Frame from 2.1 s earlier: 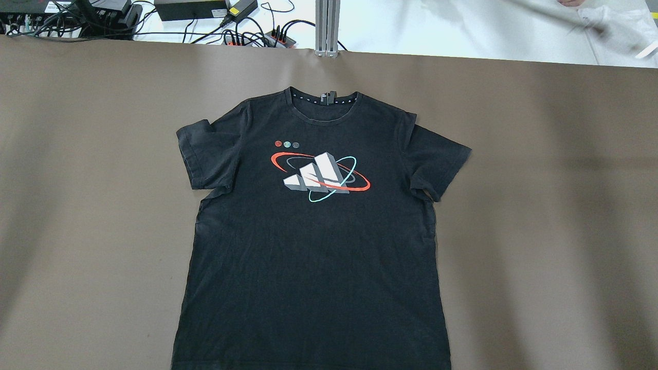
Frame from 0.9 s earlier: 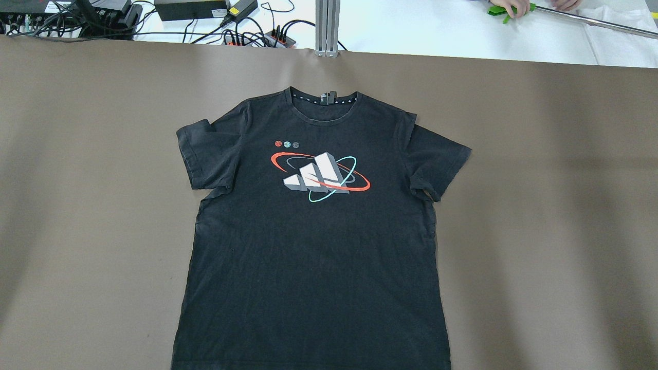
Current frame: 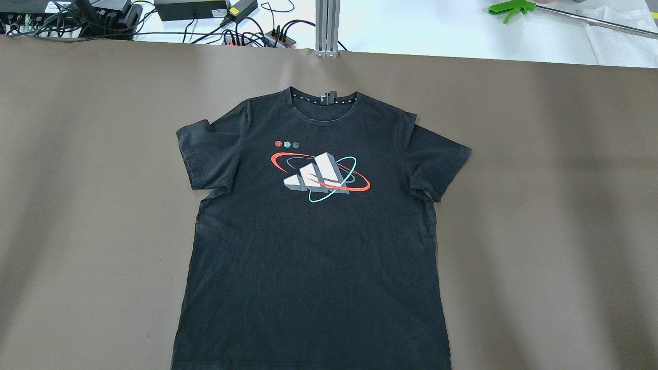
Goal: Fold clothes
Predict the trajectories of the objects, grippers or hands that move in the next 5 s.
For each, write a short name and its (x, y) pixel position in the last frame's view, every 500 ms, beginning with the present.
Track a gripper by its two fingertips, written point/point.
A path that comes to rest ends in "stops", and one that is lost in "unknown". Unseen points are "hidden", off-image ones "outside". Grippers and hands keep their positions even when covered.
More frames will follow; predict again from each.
robot's left gripper: outside outside/(7, 95) (56, 100)/(94, 99) (96, 98)/(132, 94) (103, 95)/(138, 90) (120, 100)/(155, 94) (137, 105)/(171, 99) (147, 110)/(181, 105) stops
robot's right gripper: outside (617, 137)/(653, 124) (545, 139)/(578, 134) (489, 133)/(522, 135) (468, 134)/(500, 137) (464, 138)/(496, 140) (461, 139)/(493, 142) (457, 142)/(488, 144) (449, 145)/(480, 147) (444, 154)/(474, 155) (448, 156)/(465, 156)

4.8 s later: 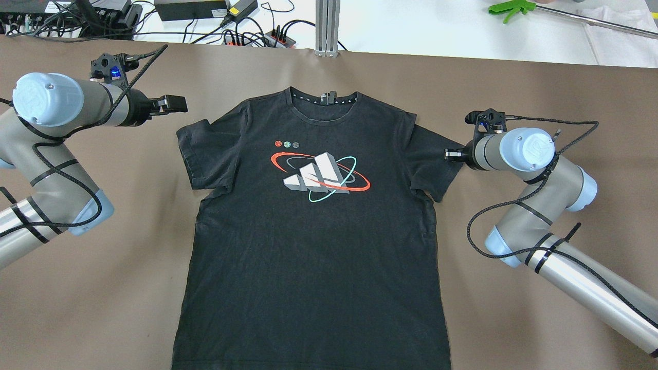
robot's left gripper: (152, 112)/(186, 106) (152, 112)/(185, 106) (152, 112)/(185, 106) (151, 112)/(185, 106) (150, 113)/(184, 107) (149, 114)/(183, 108) (151, 113)/(185, 108) (154, 112)/(188, 107) (155, 112)/(188, 106) (164, 123)/(198, 120) (176, 143)/(209, 143)
robot's right gripper: (447, 156)/(467, 156) (453, 154)/(454, 154) (440, 147)/(441, 147) (415, 130)/(416, 130) (396, 134)/(397, 134) (383, 132)/(384, 132) (379, 132)/(381, 132) (370, 131)/(391, 132) (361, 130)/(395, 134) (363, 132)/(396, 136) (366, 134)/(399, 138)

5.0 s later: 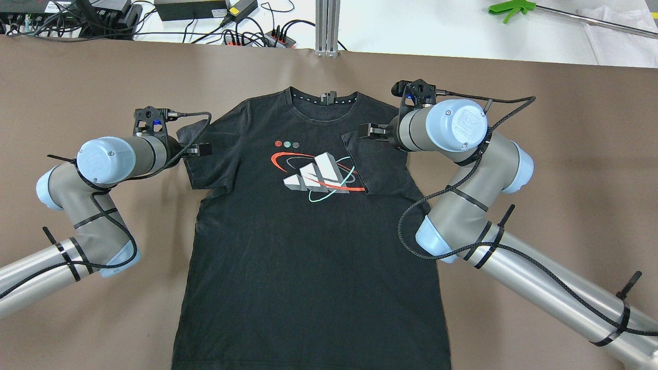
robot's left gripper: (176, 142)/(209, 142) (173, 148)/(204, 150) (177, 147)/(201, 148) (191, 144)/(195, 145) (195, 139)/(200, 140) (214, 131)/(218, 131) (250, 134)/(255, 134) (252, 144)/(267, 144) (238, 141)/(273, 140) (241, 140)/(273, 138) (243, 136)/(268, 135)
robot's right gripper: (365, 134)/(399, 137) (366, 134)/(399, 138) (366, 135)/(400, 139) (371, 139)/(404, 143) (371, 144)/(404, 148) (372, 146)/(405, 150) stops

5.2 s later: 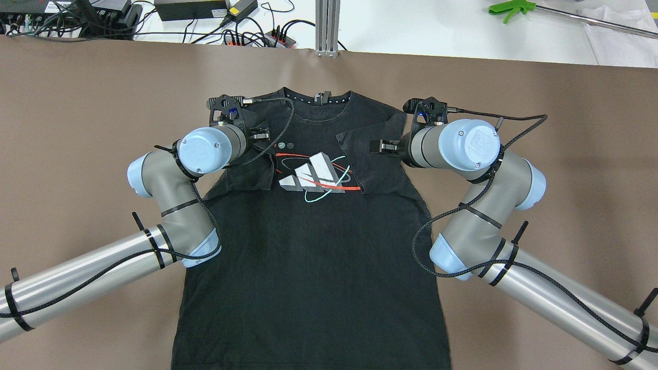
robot's left gripper: (241, 134)/(265, 133) (242, 132)/(263, 131) (256, 130)/(256, 130) (270, 124)/(270, 124) (276, 122)/(276, 122) (282, 120)/(285, 119) (273, 121)/(296, 118) (258, 131)/(293, 124) (212, 171)/(252, 162) (196, 217)/(237, 203) (185, 234)/(226, 221)
robot's right gripper: (377, 148)/(409, 152) (378, 150)/(411, 153) (379, 150)/(412, 154) (379, 150)/(412, 154) (381, 151)/(414, 155) (382, 152)/(414, 155) (381, 152)/(414, 155) (393, 165)/(427, 168) (407, 212)/(443, 216) (423, 262)/(459, 271) (435, 326)/(470, 330)

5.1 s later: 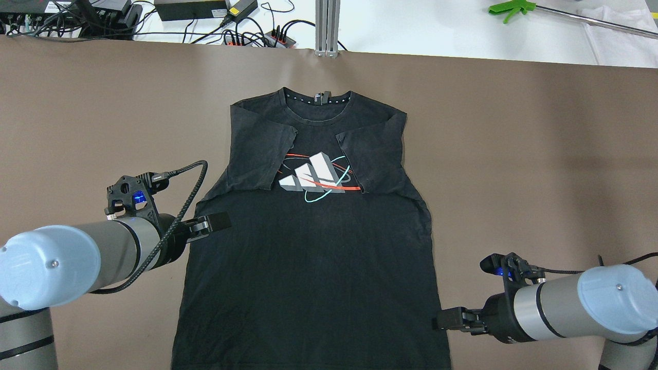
robot's left gripper: (185, 235)/(227, 222) (187, 237)/(228, 225) (188, 237)/(230, 225) (190, 236)/(231, 225) (190, 236)/(232, 225) (191, 236)/(233, 225) (193, 237)/(234, 226) (187, 261)/(226, 247) (167, 303)/(205, 291) (158, 337)/(196, 328) (156, 351)/(194, 344)
robot's right gripper: (434, 331)/(470, 335) (428, 351)/(464, 354) (421, 365)/(457, 367) (424, 364)/(459, 367) (430, 366)/(444, 366) (434, 365)/(435, 365) (429, 355)/(429, 355) (427, 333)/(427, 333) (420, 326)/(420, 326) stops

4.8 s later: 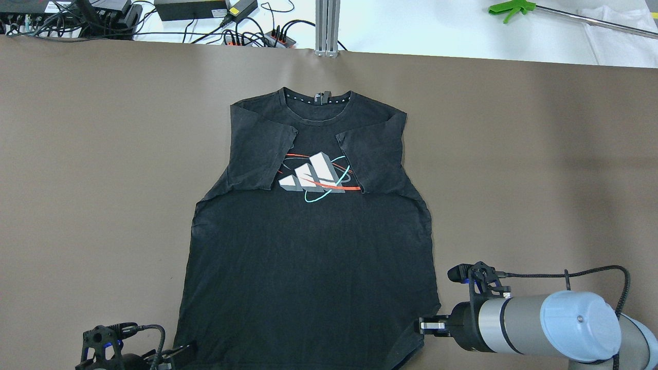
black printed T-shirt: (311, 236) (311, 236) (311, 236) (311, 236) (311, 236) (311, 239) (315, 255) (317, 269) (318, 264) (318, 249) (316, 232)
robot's left gripper: (157, 349)/(195, 341) (157, 361)/(195, 355) (164, 367)/(200, 361) (178, 363)/(195, 360) (190, 358)/(191, 358) (187, 334)/(188, 333) (191, 360)/(192, 360) outside (184, 338)/(185, 338) (180, 289)/(181, 288) (169, 253)/(170, 253)
robot's right gripper: (417, 326)/(418, 326) (417, 325)/(418, 325) (417, 325)/(417, 325) (417, 325)/(418, 325) (415, 325)/(416, 325) (419, 343)/(419, 343) outside (474, 366)/(474, 366) (464, 308)/(464, 308) (466, 272)/(466, 272) (450, 239)/(451, 239)

